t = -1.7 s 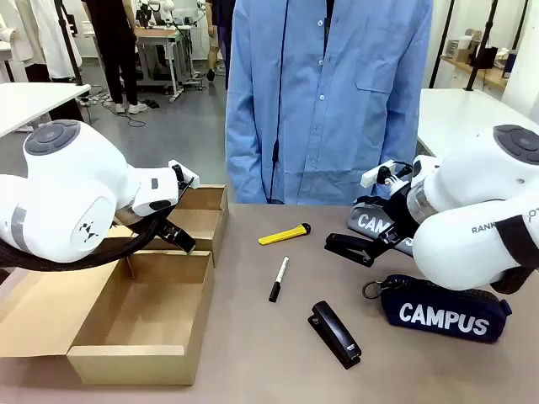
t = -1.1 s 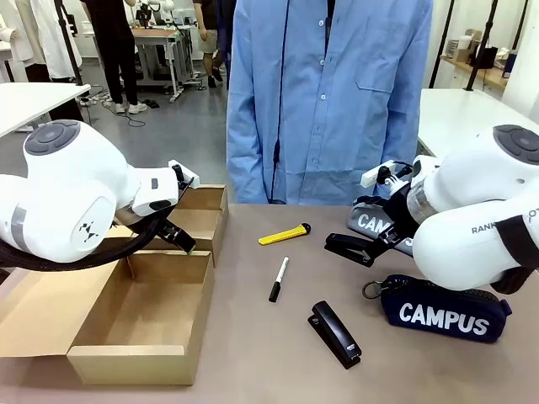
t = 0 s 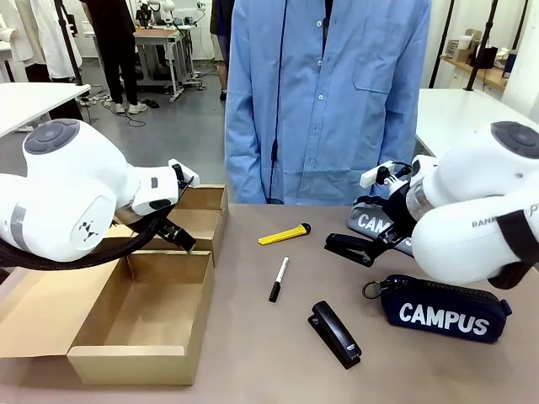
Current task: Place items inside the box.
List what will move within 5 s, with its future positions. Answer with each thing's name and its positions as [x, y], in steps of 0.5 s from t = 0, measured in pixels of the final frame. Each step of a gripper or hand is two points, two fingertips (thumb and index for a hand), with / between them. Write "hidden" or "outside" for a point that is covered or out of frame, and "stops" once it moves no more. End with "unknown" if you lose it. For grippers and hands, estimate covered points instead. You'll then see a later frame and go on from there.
gray CAMPUS pencil case: [393, 227] [393, 227] [393, 227] [393, 227] [393, 227] [393, 227] [394, 228] [381, 206] [329, 179] [268, 183] [215, 202]
hand on the left: outside outside outside outside outside outside outside [270, 189]/[264, 194] [283, 163]/[283, 171] [263, 162]/[261, 170] [214, 189]/[204, 195]
hand on the right: outside outside outside outside outside [372, 199]/[381, 208] [389, 216]/[405, 228] [381, 193]/[399, 204] [326, 154]/[333, 171] outside outside
robot's left gripper: [193, 248]/[166, 230] [162, 195]/[131, 188] outside outside outside stops
robot's right gripper: [394, 235]/[366, 254] [473, 206]/[436, 205] outside outside outside outside outside outside outside outside outside/[525, 257]

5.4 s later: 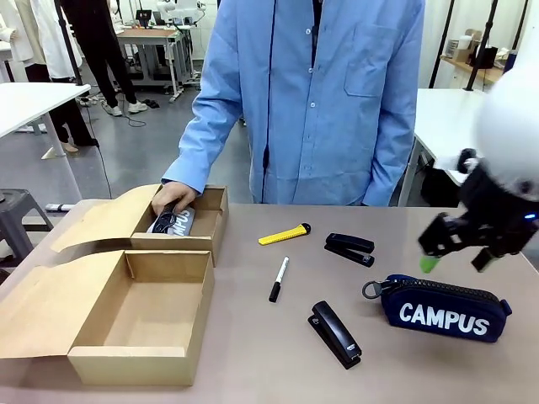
white marker with black cap: [279, 279] [279, 279] [279, 279] [279, 279] [279, 279] [279, 279] [279, 279] [274, 276] [268, 271] [253, 219] [215, 194]
hand on the left: [176, 211]/[158, 215] [200, 207]/[181, 211] [241, 205]/[234, 210] outside outside outside [271, 184]/[269, 196] [271, 222]/[265, 230] [271, 268]/[259, 273] [260, 228]/[250, 234] [217, 198]/[203, 201]
robot's right gripper: [479, 269]/[429, 266] [465, 275]/[411, 273] [472, 277]/[418, 274] [489, 285]/[436, 281] [466, 276]/[434, 292] [441, 277]/[448, 312] [448, 274]/[456, 309] [446, 303]/[453, 334] [444, 317]/[446, 336] [442, 322]/[443, 335] [439, 325]/[439, 327]

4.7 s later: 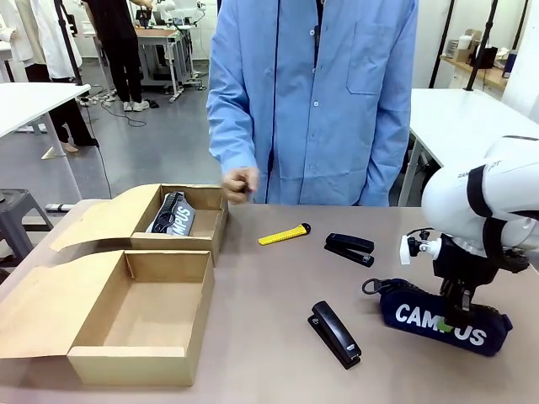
navy CAMPUS pencil case: [443, 317] [436, 310] [427, 290] [422, 285] [357, 275] [276, 274] [211, 284] [161, 298] [139, 303] [130, 306] [136, 312]
white marker with black cap: [243, 185] [195, 200] [208, 215] [214, 220] [215, 220] hidden hidden hidden hidden hidden hidden
hand on the left: [253, 189]/[245, 198] [193, 205]/[175, 203] [196, 207]/[182, 216] [227, 188]/[220, 200] [243, 191]/[238, 197] outside outside outside outside outside outside
hand on the right: outside outside outside outside outside outside outside outside outside [330, 215]/[342, 224] [328, 298]/[328, 320]
robot's right gripper: [442, 324]/[442, 331] [435, 323]/[435, 323] [434, 318]/[434, 318] [407, 297]/[407, 297] [353, 279]/[353, 279] [229, 276]/[229, 276] [161, 297]/[161, 297] [157, 294]/[157, 294] [131, 296]/[131, 296] [127, 299]/[127, 299] [134, 317]/[134, 317]

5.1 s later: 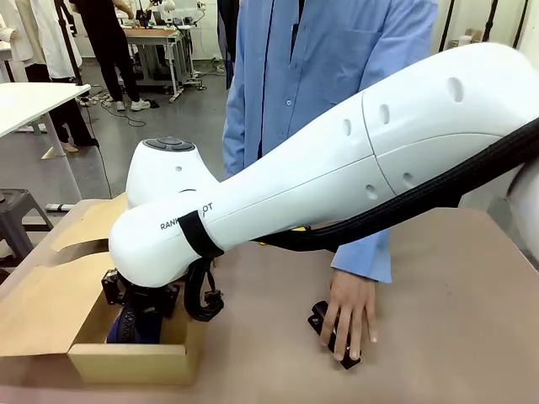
black stapler: [335, 335] [350, 304] hidden hidden [302, 174] [247, 171] [206, 207] [198, 218] [196, 221] [194, 224] [193, 226]
hand on the left: outside outside outside outside [291, 167]/[284, 194] [253, 167]/[239, 183] [219, 203]/[204, 217] [214, 199]/[197, 214] [215, 183]/[196, 199] [217, 167]/[195, 183] [219, 151]/[195, 167]
hand on the right: [328, 319]/[324, 344] [347, 291]/[356, 310] outside outside [324, 169]/[330, 188] [336, 180]/[339, 190] outside outside outside outside outside
robot's right gripper: [134, 318]/[134, 318] [153, 322]/[109, 310] [143, 322]/[110, 313] [150, 301]/[98, 289] [181, 276]/[107, 283] [191, 264]/[117, 261] [377, 268]/[321, 235] [424, 277]/[379, 230] [424, 277]/[379, 230] [435, 283]/[393, 233] [447, 297]/[404, 244]

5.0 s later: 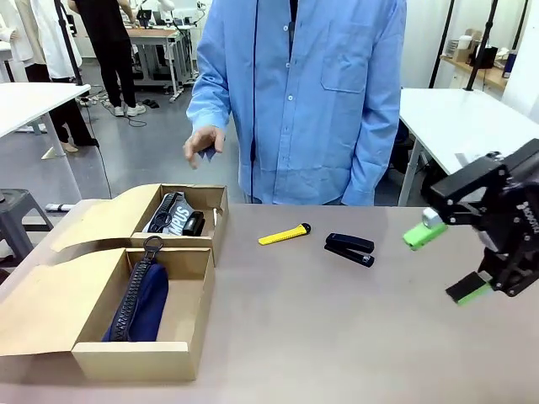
yellow utility knife: [285, 234] [285, 234] [285, 234] [285, 234] [285, 234] [285, 236] [292, 183] [281, 162] [188, 182] [182, 209] hidden
hand on the left: [219, 151]/[195, 167] outside outside outside outside outside [267, 179]/[266, 189] [276, 158]/[268, 169] [184, 177]/[169, 171] [184, 207]/[171, 211] [182, 219]/[172, 221]
hand on the right: outside outside outside [339, 202]/[348, 209] [291, 202]/[286, 213] [282, 226]/[275, 242] [292, 178]/[285, 192] [286, 153]/[282, 165] [339, 199]/[344, 205] outside outside
robot's right gripper: [447, 297]/[404, 244] [460, 297]/[420, 284] [408, 263]/[378, 264] [402, 262]/[365, 265] [382, 250]/[344, 248] [441, 231]/[426, 235] [514, 245]/[522, 251] [490, 245]/[491, 252] [459, 240]/[448, 245] [387, 244]/[354, 247] [375, 223]/[337, 216]

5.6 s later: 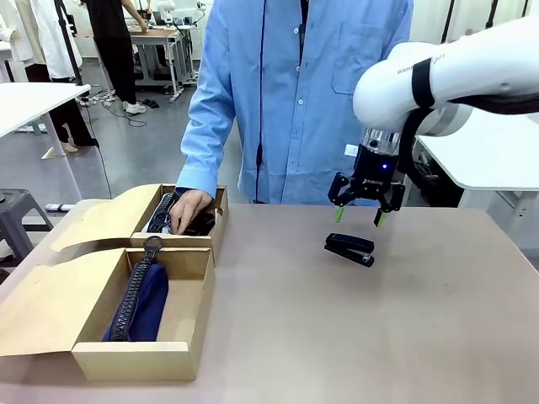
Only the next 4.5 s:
black stapler: [349, 249] [349, 249] [349, 249] [349, 249] [349, 249] [352, 248] [358, 244] [378, 247] [451, 280] [434, 282]
hand on the left: [181, 232]/[174, 232] [207, 181]/[192, 189] [230, 194]/[221, 199] outside outside outside outside outside [173, 157]/[163, 167] [141, 158]/[144, 169]
hand on the right: outside outside outside outside outside outside outside [312, 196]/[317, 204] [169, 157]/[164, 171] [101, 199]/[100, 231]
robot's right gripper: [375, 226]/[337, 220] [363, 237]/[328, 231] [365, 240]/[341, 248] [362, 242]/[346, 256] [353, 251]/[342, 261] [354, 254]/[347, 260] [354, 254]/[347, 260] [384, 245]/[377, 246] [455, 288]/[434, 285] [441, 293]/[420, 289]

